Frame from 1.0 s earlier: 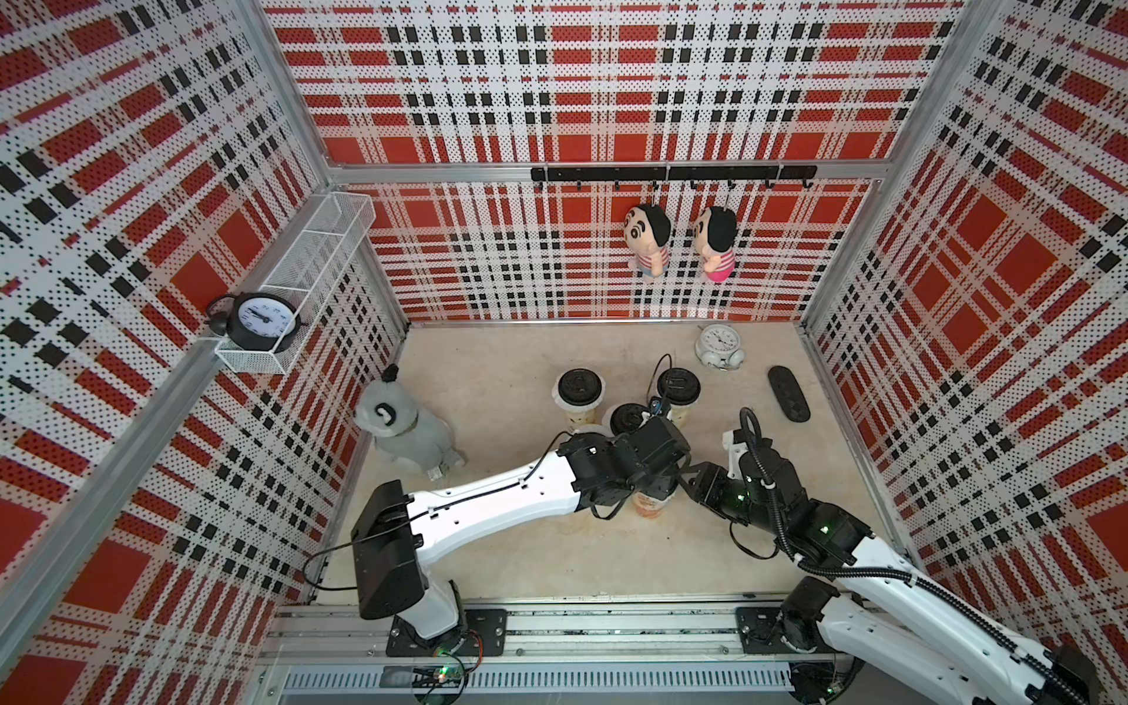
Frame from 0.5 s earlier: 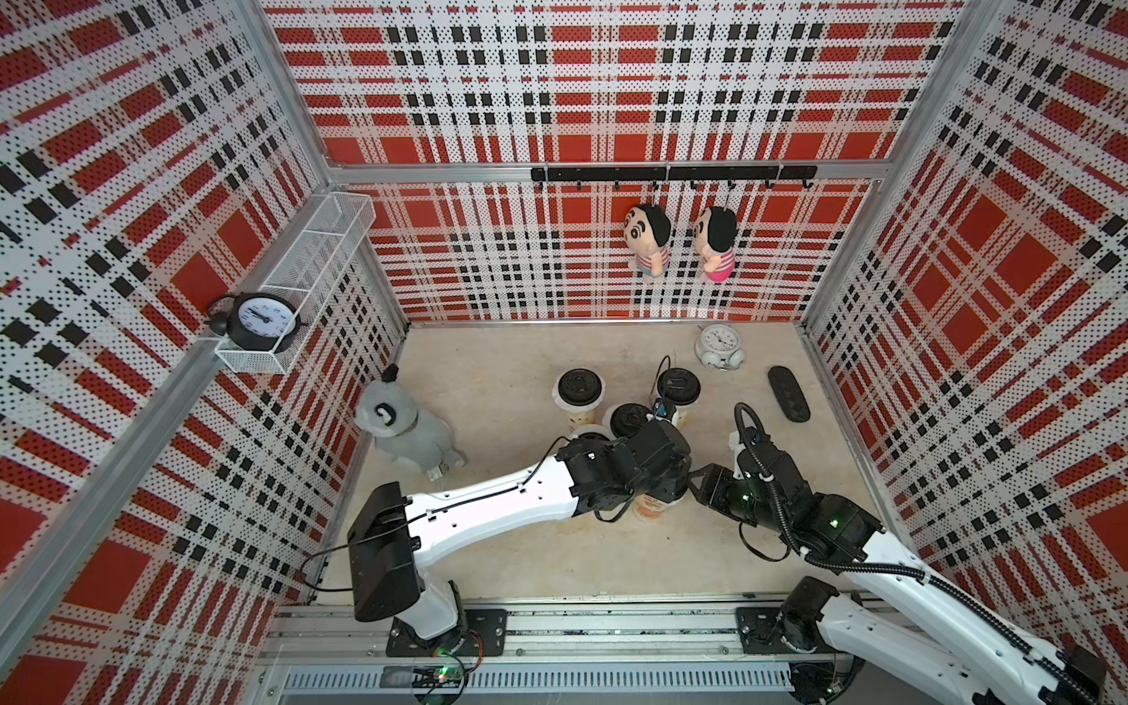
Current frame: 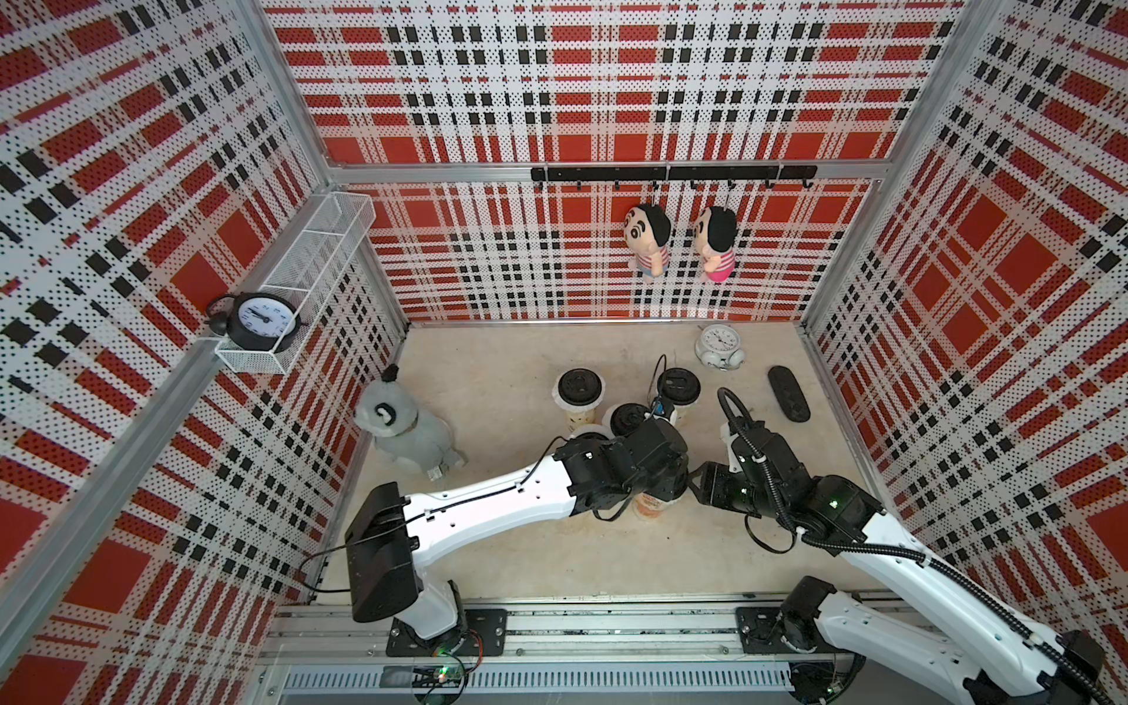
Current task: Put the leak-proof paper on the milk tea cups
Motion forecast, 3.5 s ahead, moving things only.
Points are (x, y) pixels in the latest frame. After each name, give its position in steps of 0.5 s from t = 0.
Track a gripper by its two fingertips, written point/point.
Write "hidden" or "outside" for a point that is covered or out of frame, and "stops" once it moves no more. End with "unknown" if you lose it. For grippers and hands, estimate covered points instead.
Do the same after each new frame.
robot's left gripper: (659, 467)/(672, 471) (653, 460)/(667, 465) (654, 460)/(668, 465) (658, 436)/(674, 441) (450, 367)/(498, 348) (388, 467)/(428, 436) (415, 423)/(458, 406) (422, 416)/(466, 401)
robot's right gripper: (687, 480)/(707, 485) (680, 477)/(699, 480) (681, 472)/(700, 475) (682, 470)/(701, 473) (764, 414)/(802, 428) (745, 442)/(785, 448) (742, 414)/(787, 419) (746, 405)/(790, 412)

